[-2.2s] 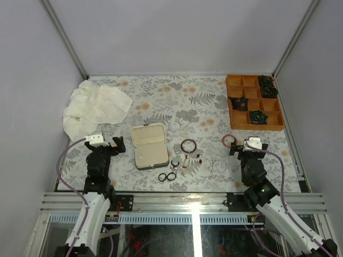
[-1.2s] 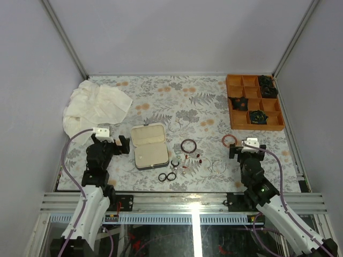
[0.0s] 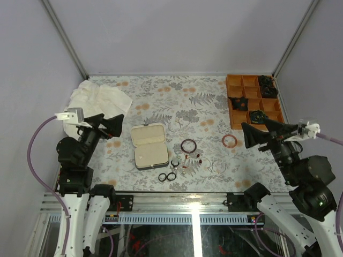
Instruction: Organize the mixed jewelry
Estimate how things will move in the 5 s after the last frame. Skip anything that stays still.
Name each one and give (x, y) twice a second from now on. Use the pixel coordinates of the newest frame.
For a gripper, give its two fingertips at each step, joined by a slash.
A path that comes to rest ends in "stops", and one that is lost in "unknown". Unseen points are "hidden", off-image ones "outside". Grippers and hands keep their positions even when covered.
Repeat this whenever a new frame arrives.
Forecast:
robot's left gripper: (106, 113)/(124, 114) (103, 116)/(120, 111) (120, 125)/(134, 118) (118, 130)/(132, 122) (113, 125)/(128, 117) (116, 130)/(131, 121) (116, 129)/(131, 122) (117, 129)/(132, 121) stops
robot's right gripper: (243, 121)/(263, 117) (224, 116)/(243, 113) (205, 137)/(220, 136) (199, 139)/(216, 141) (196, 136)/(210, 135) (191, 136)/(199, 135) (186, 133)/(192, 132) (190, 140)/(196, 139) (189, 151)/(193, 149) (193, 156)/(196, 155) (204, 163)/(210, 163)

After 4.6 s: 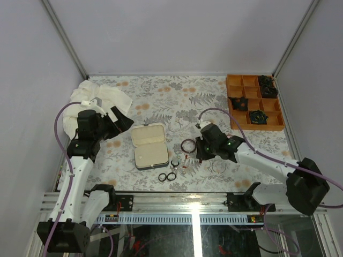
thin silver chain necklace: (210, 169) (210, 169) (210, 169) (210, 169) (210, 169) (209, 170) (209, 171) (209, 170) (208, 167) (207, 163) (206, 160)
robot's left gripper: (119, 128)/(133, 121) (119, 128)/(133, 121) (119, 128)/(133, 121) (119, 128)/(133, 121) (119, 128)/(133, 121) (119, 128)/(134, 121) (120, 128)/(134, 121) (128, 130)/(142, 125) (139, 134)/(152, 132) (149, 137)/(160, 135) (166, 145)/(175, 146)
robot's right gripper: (197, 157)/(200, 156) (208, 167)/(213, 167) (210, 170)/(214, 170) (209, 172)/(212, 172) (209, 176)/(212, 175) (210, 175)/(210, 175) (209, 167)/(209, 167) (208, 158)/(208, 158) (207, 149)/(207, 149) (208, 145)/(208, 145) (210, 139)/(210, 139)

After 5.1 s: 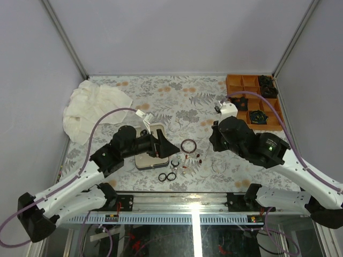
thin silver chain necklace: (206, 159) (204, 154) (203, 153) (202, 152) (202, 152) (202, 152) (202, 152) (202, 152) (202, 152) (201, 151) (198, 154)
robot's left gripper: (171, 148)/(181, 150) (190, 153)/(200, 160) (195, 147)/(202, 152) (199, 147)/(202, 150) (200, 148)/(201, 149) (199, 148)/(203, 151) (202, 151)/(203, 152) (202, 151)/(202, 151) (202, 149)/(202, 149) (198, 148)/(198, 148) (193, 151)/(193, 151)
robot's right gripper: (210, 139)/(210, 139) (205, 136)/(205, 136) (203, 139)/(203, 139) (202, 140)/(202, 140) (202, 140)/(202, 140) (201, 140)/(201, 140) (201, 139)/(201, 139) (201, 139)/(201, 139) (202, 139)/(202, 139) (203, 138)/(203, 138) (204, 143)/(204, 143)

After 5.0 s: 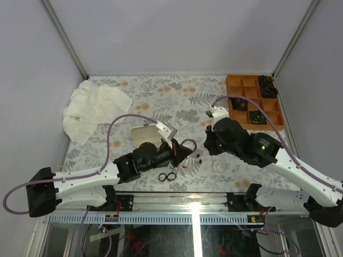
thin silver chain necklace: (198, 155) (199, 162) (200, 166) (197, 159) (188, 146) (174, 132) (162, 122) (156, 115) (152, 112) (149, 110) (149, 110)
robot's left gripper: (193, 151)/(193, 151) (192, 156)/(192, 156) (195, 160)/(195, 160) (194, 154)/(194, 154) (186, 139)/(186, 139) (169, 122)/(169, 122) (156, 111)/(156, 111) (150, 105)/(150, 105) (146, 102)/(146, 102) (144, 100)/(144, 100) (144, 100)/(144, 100)
robot's right gripper: (204, 144)/(204, 144) (207, 156)/(207, 156) (208, 160)/(208, 160) (204, 150)/(204, 150) (194, 135)/(194, 135) (179, 123)/(179, 123) (165, 108)/(165, 108) (159, 98)/(159, 98) (154, 97)/(154, 97) (153, 96)/(153, 96) (152, 96)/(152, 96)

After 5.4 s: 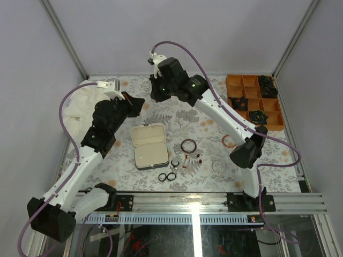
thin silver chain necklace: (149, 109) (149, 110) (150, 110) (150, 112) (149, 115) (149, 119) (148, 128) (148, 132) (149, 134) stops
robot's left gripper: (144, 99)/(144, 99) (145, 98)/(145, 98) (144, 97)/(144, 97) (145, 96)/(145, 96) (145, 96)/(145, 96) (142, 106)/(142, 106) (140, 118)/(140, 118) (139, 124)/(139, 124) (139, 127)/(139, 127) (141, 131)/(141, 131) (142, 129)/(142, 129)
robot's right gripper: (152, 96)/(152, 96) (152, 96)/(152, 96) (151, 99)/(151, 99) (153, 102)/(153, 102) (154, 100)/(154, 100) (155, 113)/(155, 113) (156, 120)/(156, 120) (157, 124)/(157, 124) (158, 126)/(158, 126) (157, 127)/(157, 127) (157, 124)/(157, 124)

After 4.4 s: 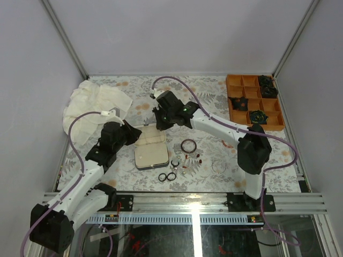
robot's left gripper: (141, 131)/(141, 131) (142, 129)/(142, 129) (144, 130)/(144, 130) (147, 131)/(147, 131) (147, 129)/(147, 129) (148, 128)/(148, 128) (147, 125)/(147, 125) (147, 121)/(147, 121) (150, 121)/(150, 121) (152, 120)/(152, 120) (152, 119)/(152, 119)
robot's right gripper: (158, 127)/(158, 127) (156, 124)/(156, 124) (156, 119)/(156, 119) (156, 120)/(156, 120) (155, 117)/(155, 117) (157, 117)/(157, 117) (159, 117)/(159, 117) (161, 117)/(161, 117) (163, 119)/(163, 119) stops

